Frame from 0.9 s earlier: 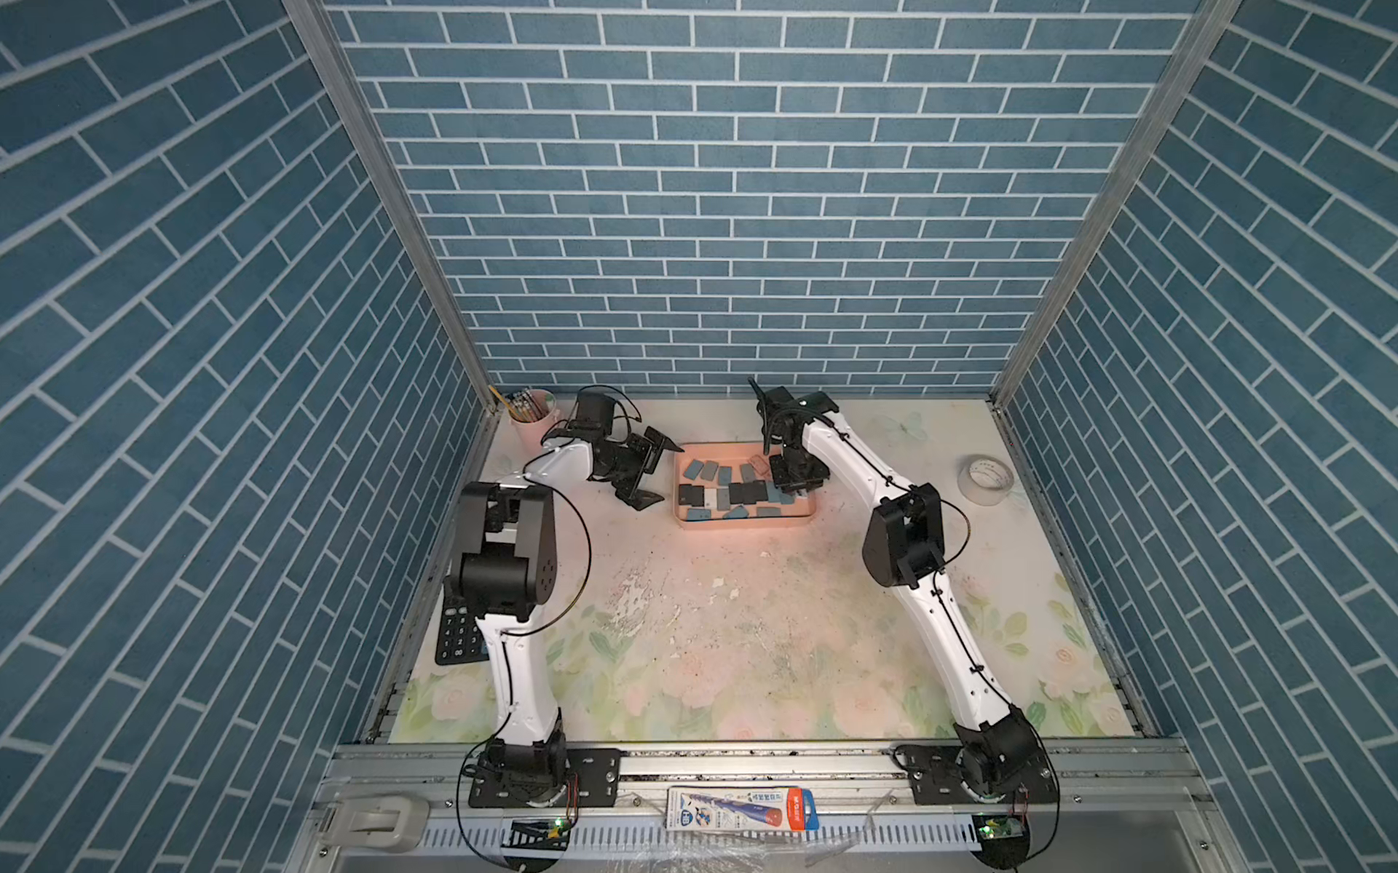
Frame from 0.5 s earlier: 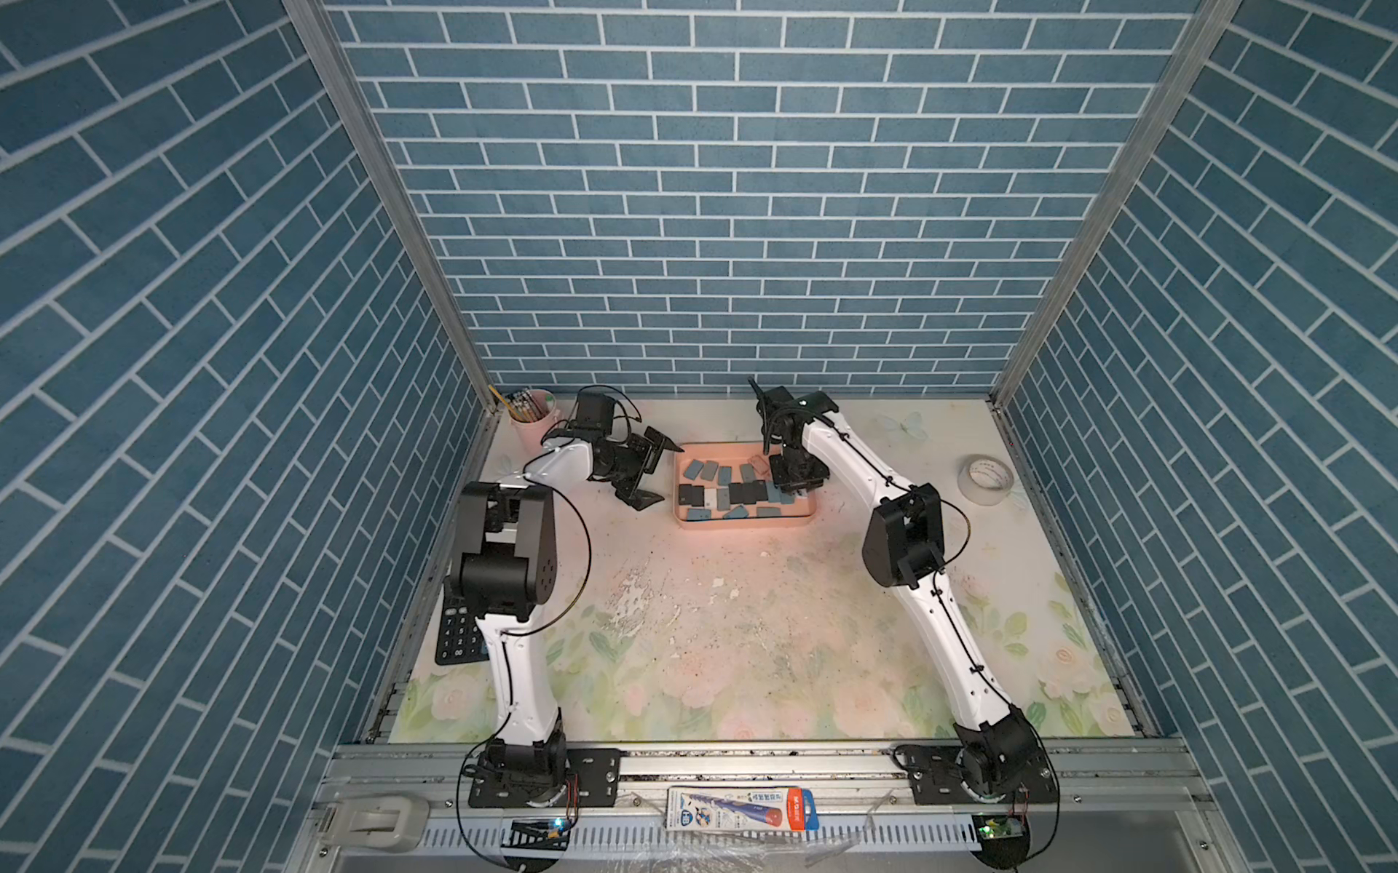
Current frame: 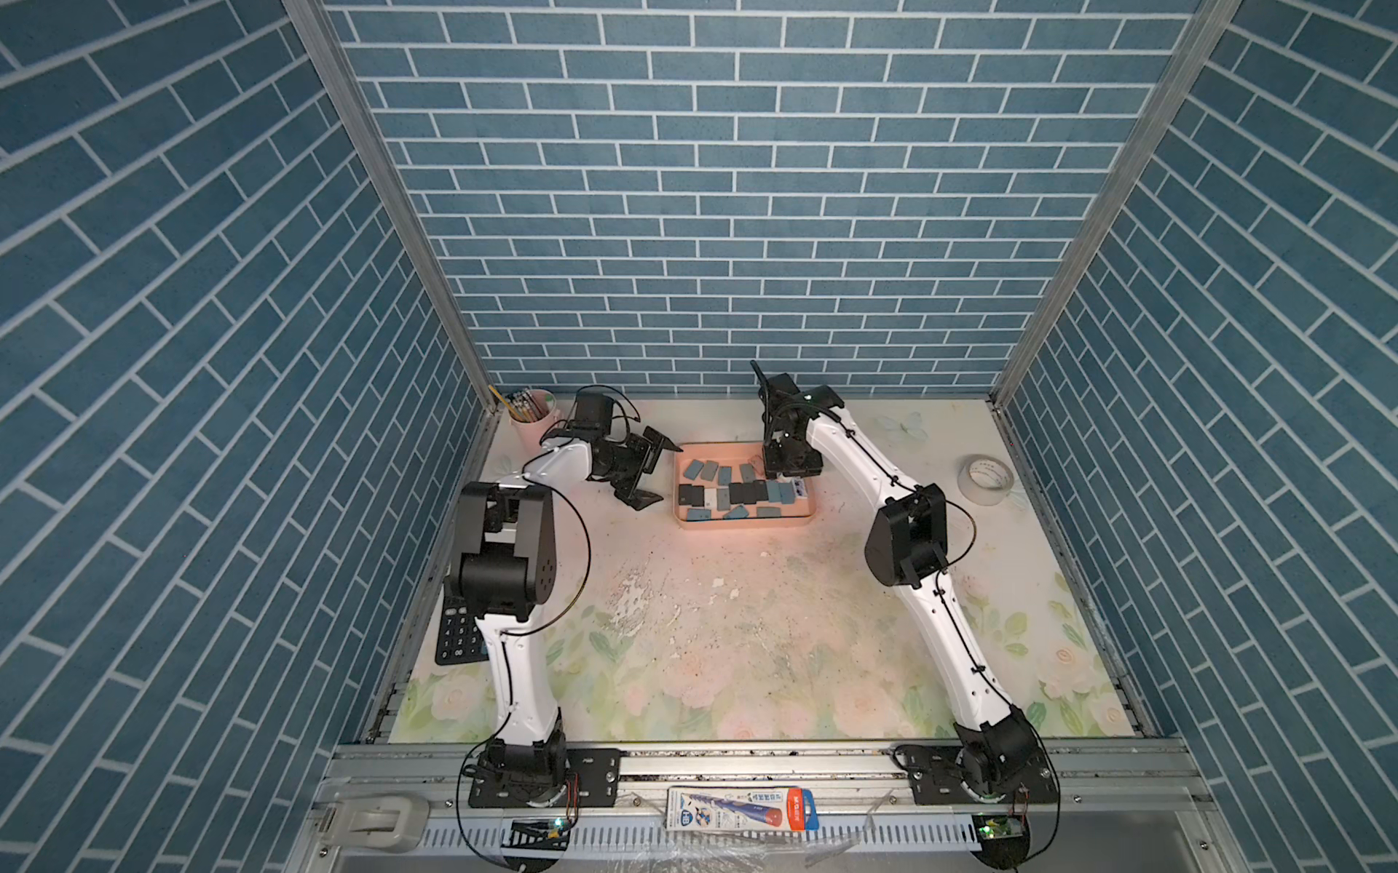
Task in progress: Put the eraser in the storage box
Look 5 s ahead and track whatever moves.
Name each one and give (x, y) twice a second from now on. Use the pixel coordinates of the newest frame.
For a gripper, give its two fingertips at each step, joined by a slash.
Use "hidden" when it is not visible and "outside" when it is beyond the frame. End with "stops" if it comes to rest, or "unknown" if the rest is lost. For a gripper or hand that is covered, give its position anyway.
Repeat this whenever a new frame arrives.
robot's left gripper: (662, 496)/(680, 451) (655, 495)/(672, 450) (655, 498)/(672, 452) (654, 498)/(672, 453) (650, 472)/(670, 427) (622, 457)/(657, 422) (571, 479)/(623, 471) (536, 510)/(589, 507) (535, 512)/(587, 506) (548, 539)/(601, 538) (539, 514)/(593, 511)
robot's right gripper: (772, 476)/(800, 474) (762, 466)/(793, 467) (760, 478)/(792, 479) (759, 466)/(792, 467) (757, 448)/(802, 449) (832, 424)/(883, 428) (969, 477)/(1027, 494) (973, 518)/(1031, 537) (951, 514)/(1006, 529) (948, 508)/(1003, 522) (938, 529)/(993, 540)

